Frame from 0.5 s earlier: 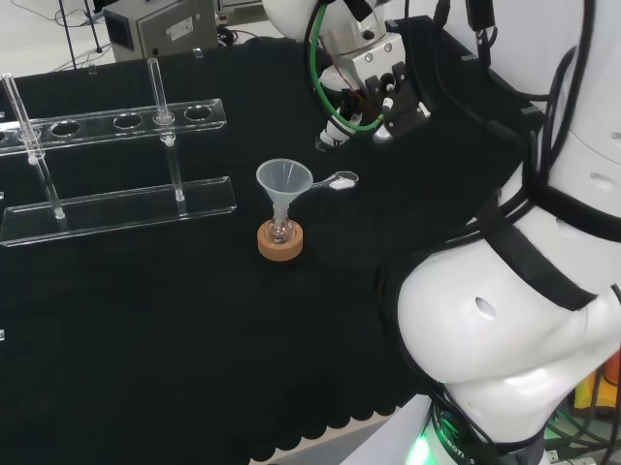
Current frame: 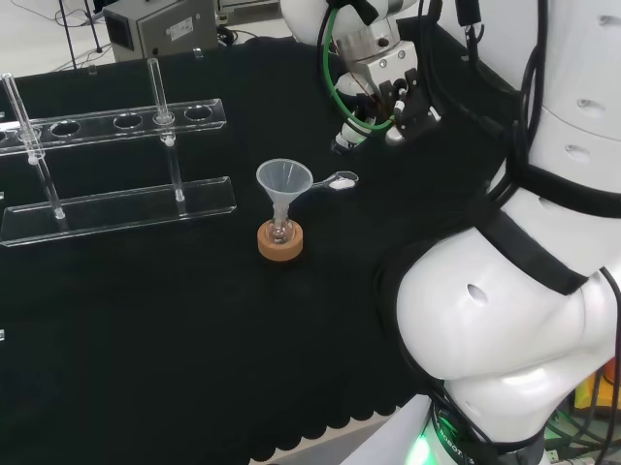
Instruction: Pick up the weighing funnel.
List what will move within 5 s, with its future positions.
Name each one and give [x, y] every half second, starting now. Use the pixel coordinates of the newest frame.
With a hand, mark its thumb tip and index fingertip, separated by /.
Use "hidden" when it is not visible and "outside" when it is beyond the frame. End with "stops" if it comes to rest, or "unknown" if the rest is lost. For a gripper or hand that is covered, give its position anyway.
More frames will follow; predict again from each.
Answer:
glass weighing funnel with white powder: [337, 181] [337, 181] [337, 181] [337, 181] [337, 181] [337, 181] [337, 181] [337, 181] [337, 180] [337, 172] [338, 159]
robot hand: [337, 148]/[392, 141] [339, 158]/[391, 150] [340, 168]/[390, 158] [343, 176]/[390, 165] [345, 181]/[391, 170] [346, 186]/[391, 176] [346, 188]/[388, 180] [343, 189]/[385, 181] [341, 190]/[381, 182] [342, 182]/[380, 175] [345, 168]/[382, 164]

